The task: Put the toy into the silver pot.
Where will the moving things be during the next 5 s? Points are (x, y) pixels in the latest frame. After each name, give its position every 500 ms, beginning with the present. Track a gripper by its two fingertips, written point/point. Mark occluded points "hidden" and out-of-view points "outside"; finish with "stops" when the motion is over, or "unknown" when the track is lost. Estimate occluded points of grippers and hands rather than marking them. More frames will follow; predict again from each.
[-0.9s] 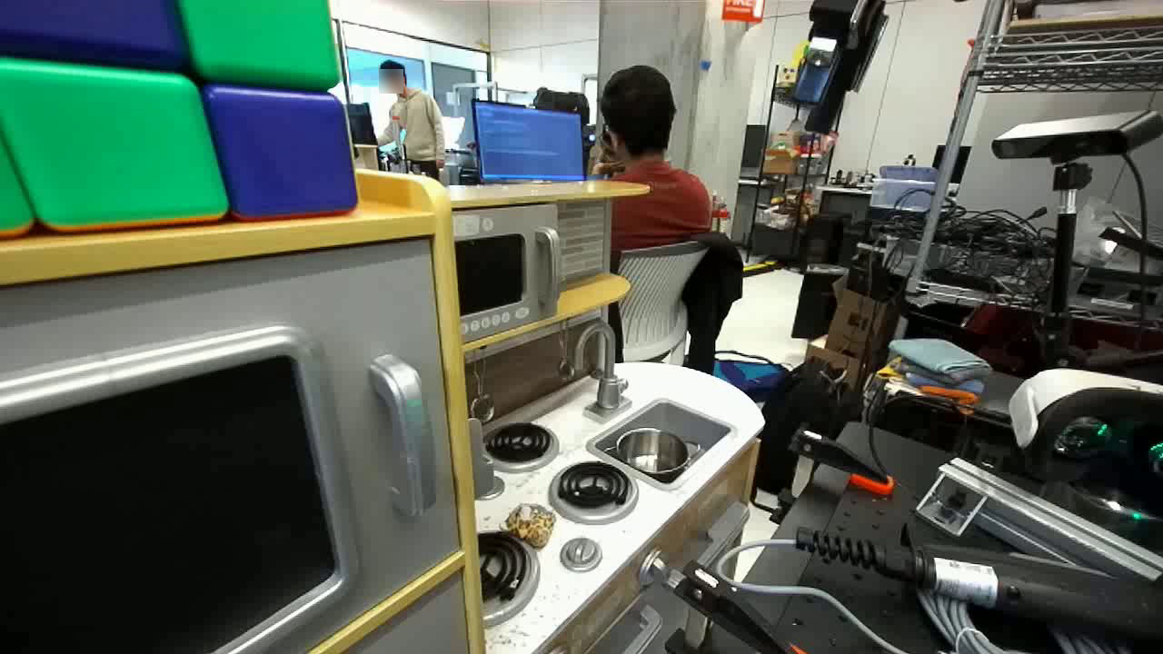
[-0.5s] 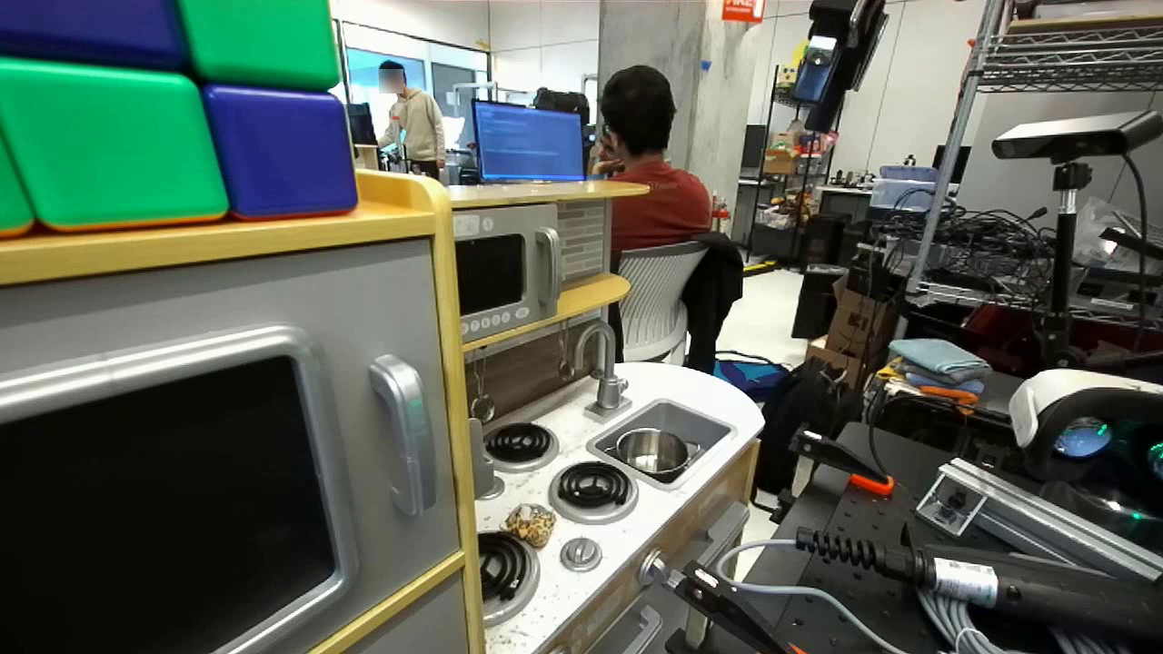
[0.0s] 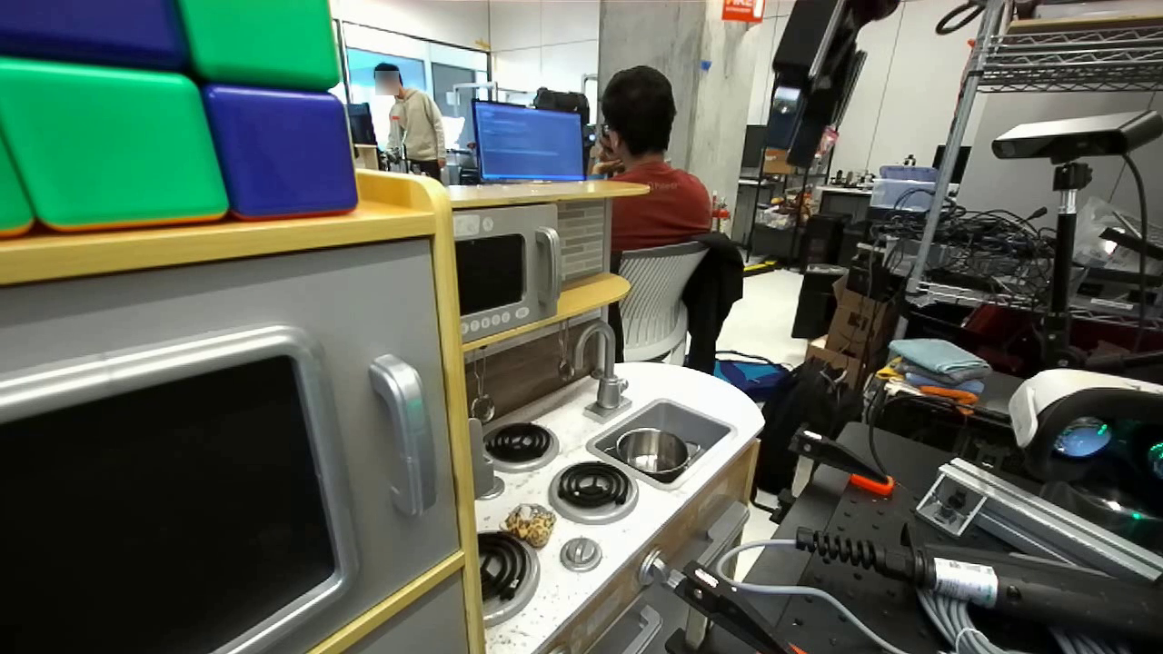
small leopard-print plush toy: (529, 525) (529, 525) (529, 525) (529, 525) (529, 525) (529, 525) (528, 523) (533, 508) (572, 466) (609, 436) (640, 456)
gripper: (796, 169)/(774, 155) (741, 312)/(694, 324) (683, 360)/(633, 382) (676, 378)/(622, 400) (631, 446)/(571, 471) (586, 480)/(526, 504) (568, 495)/(511, 515) (531, 503)/(507, 508) (530, 504)/(525, 504) (618, 402)/(614, 402) (666, 390)/(659, 390)

